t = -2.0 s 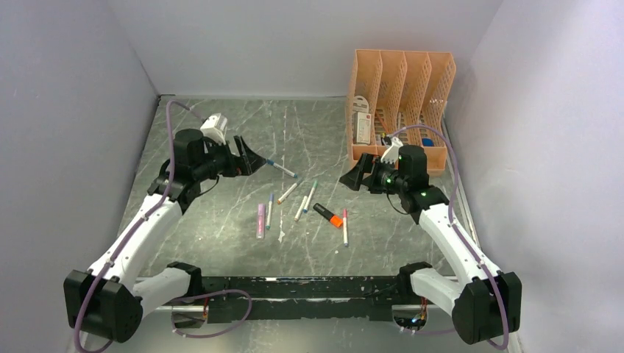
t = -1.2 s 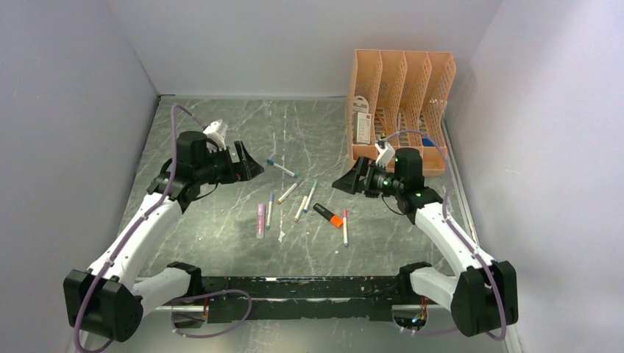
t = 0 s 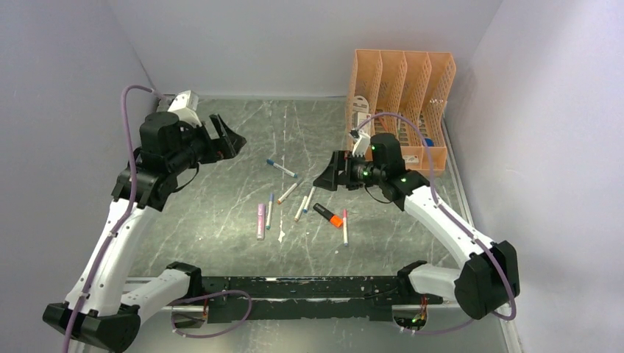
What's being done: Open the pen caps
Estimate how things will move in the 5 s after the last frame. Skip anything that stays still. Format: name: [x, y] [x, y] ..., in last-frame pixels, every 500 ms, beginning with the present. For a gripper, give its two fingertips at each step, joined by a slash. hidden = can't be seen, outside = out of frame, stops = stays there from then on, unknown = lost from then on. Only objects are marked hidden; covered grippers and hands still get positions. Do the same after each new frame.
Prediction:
black highlighter body with orange tip: [324, 212] [324, 212] [324, 212] [324, 212] [324, 212] [324, 212] [324, 212] [324, 212] [323, 212] [319, 191] [313, 159]
orange highlighter cap: [336, 221] [336, 221] [336, 221] [336, 221] [336, 221] [336, 221] [336, 221] [335, 222] [330, 224] [324, 204] [317, 175]
robot's left gripper: [219, 144]/[244, 139] [238, 134]/[255, 126] [240, 132]/[253, 122] [226, 152]/[246, 146] [228, 182]/[249, 175] [231, 178]/[251, 172] [232, 179]/[252, 172] [231, 184]/[251, 176] [228, 187]/[249, 178] [246, 195]/[260, 185] [264, 181]/[271, 180]
robot's right gripper: [314, 183]/[333, 181] [318, 187]/[338, 184] [321, 190]/[341, 187] [321, 198]/[343, 196] [320, 221]/[342, 217] [323, 217]/[344, 211] [326, 219]/[345, 211] [320, 218]/[337, 210] [324, 216]/[328, 215] [318, 192]/[324, 190] [312, 158]/[317, 157]

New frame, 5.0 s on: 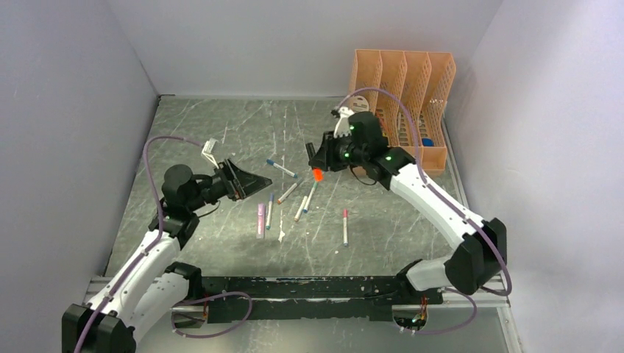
black highlighter body with orange tip: [313, 159] [306, 152] [304, 148] [301, 150] [301, 149] [299, 152] [294, 164] [296, 184] [299, 195] [303, 195] [305, 195]
orange highlighter cap: [318, 176] [308, 170] [306, 168] [304, 170] [303, 169] [305, 170] [298, 183] [296, 202] [297, 212] stops
robot's left gripper: [262, 181]/[270, 180] [280, 188]/[275, 196] [294, 186]/[288, 191] [312, 175]/[303, 178] [318, 172]/[309, 176] [316, 173]/[315, 173] [311, 186]/[310, 186] [304, 203]/[306, 204] [300, 219]/[302, 220] stops
robot's right gripper: [313, 162]/[317, 161] [306, 153]/[306, 153] [305, 151]/[302, 153] [302, 152]/[299, 154] [302, 152]/[299, 153] [301, 155]/[298, 156] [316, 158]/[308, 162] [318, 171]/[326, 172] [305, 194]/[312, 192] [296, 196]/[301, 196] [292, 198]/[295, 197]

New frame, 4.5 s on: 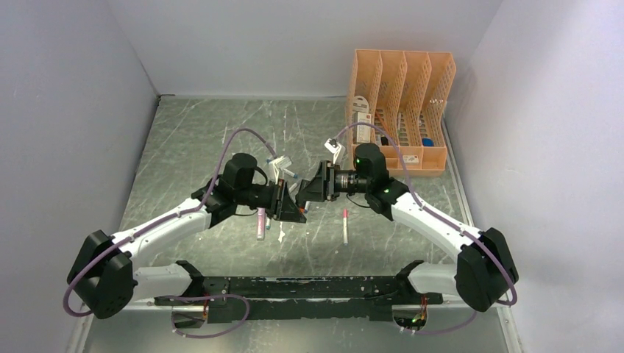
black highlighter body with orange tip: [303, 195] [305, 195] [307, 194] [308, 194] [309, 191] [315, 184] [328, 168] [333, 150] [328, 161] [320, 160] [318, 168]
robot's left gripper: [304, 218]/[305, 219] [304, 219]/[306, 220] [303, 215]/[308, 219] [304, 215]/[306, 217] [306, 212]/[308, 215] [307, 213]/[308, 213] [306, 220]/[307, 220] [302, 232]/[303, 233] [280, 188]/[283, 188] [257, 173]/[260, 173] [261, 165]/[263, 165]
robot's right gripper: [296, 196]/[301, 196] [292, 198]/[295, 197] [292, 196]/[293, 196] [297, 194]/[298, 195] [299, 190]/[299, 190] [299, 190]/[300, 190] [317, 169]/[317, 170] [324, 148]/[325, 148] [325, 163]/[328, 162] [317, 159]/[320, 159] [315, 166]/[317, 166]

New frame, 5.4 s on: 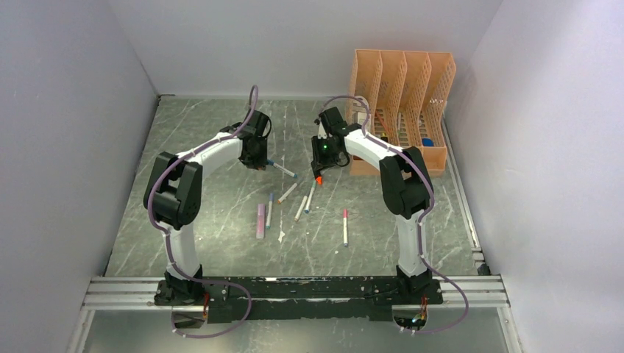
robot's left gripper: [261, 168]/[264, 168] [261, 169]/[264, 169] [259, 172]/[266, 172] [255, 172]/[269, 172] [240, 143]/[267, 142] stops
robot's right gripper: [314, 169]/[319, 169] [316, 169]/[322, 168] [317, 158]/[325, 157] [317, 160]/[325, 159] [293, 162]/[308, 157] [287, 167]/[300, 160] [282, 171]/[293, 163] [281, 169]/[292, 163] [274, 168]/[285, 163] [273, 176]/[280, 172] [286, 173]/[288, 173]

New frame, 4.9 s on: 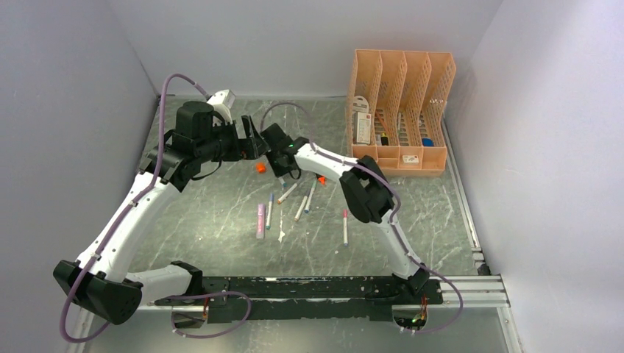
white pen with blue end: [280, 177] [289, 182] [297, 187] [298, 184] [297, 184] [295, 186] [295, 187] [297, 188] [299, 195] [301, 200] [301, 213]
small blue pen cap: hidden hidden [290, 170] [291, 166] [291, 165] [290, 168] [292, 166] [294, 165] [297, 173] [300, 178] [302, 190]
robot's left gripper: [243, 147]/[268, 146] [251, 148]/[274, 146] [274, 166]/[287, 162] [283, 166]/[291, 163] [290, 167]/[294, 166] [290, 168]/[295, 166] [294, 170]/[294, 169] [297, 164]/[297, 164] [297, 175]/[298, 175] [303, 178]/[303, 178] [305, 190]/[305, 190]
robot's right gripper: [280, 173]/[281, 173] [295, 153]/[296, 153] [298, 187]/[299, 187] [298, 181]/[298, 181] [296, 182]/[296, 182] [294, 184]/[295, 184] [294, 188]/[294, 188] [291, 174]/[298, 175] [295, 187]/[302, 188] [297, 195]/[301, 195] [297, 208]/[298, 208]

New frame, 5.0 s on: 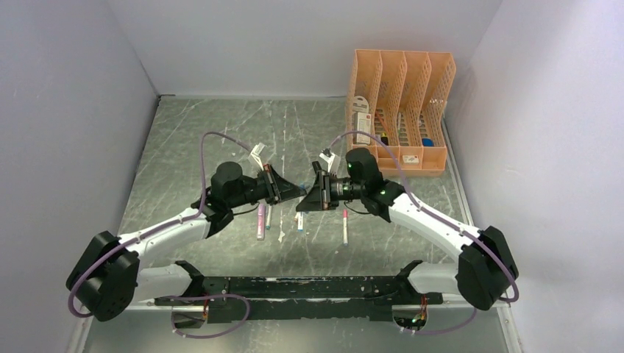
white pen with blue end: [301, 214] [310, 232] [301, 197] [315, 179] [328, 170] [331, 171] [334, 174] [335, 176] [335, 176] [335, 176] hidden
small blue pen cap: [302, 190] [306, 171] hidden hidden hidden hidden hidden [253, 171] stops
robot's left gripper: [305, 190]/[305, 190] [306, 163]/[306, 163] [291, 142]/[291, 142] [266, 168]/[266, 168] [264, 177]/[264, 177] [263, 181]/[263, 181] [259, 168]/[259, 168] [250, 171]/[256, 170] [245, 168]/[260, 166] [252, 160]/[277, 159] [254, 167]/[278, 165]
robot's right gripper: [297, 209]/[298, 209] [307, 230]/[308, 230] [300, 199]/[302, 199] [315, 173]/[318, 172] [332, 168]/[335, 167] [328, 174]/[335, 172] [335, 169]/[345, 167] [341, 188]/[353, 187] [345, 197]/[357, 196] [345, 220]/[358, 219] [342, 227]/[352, 227]

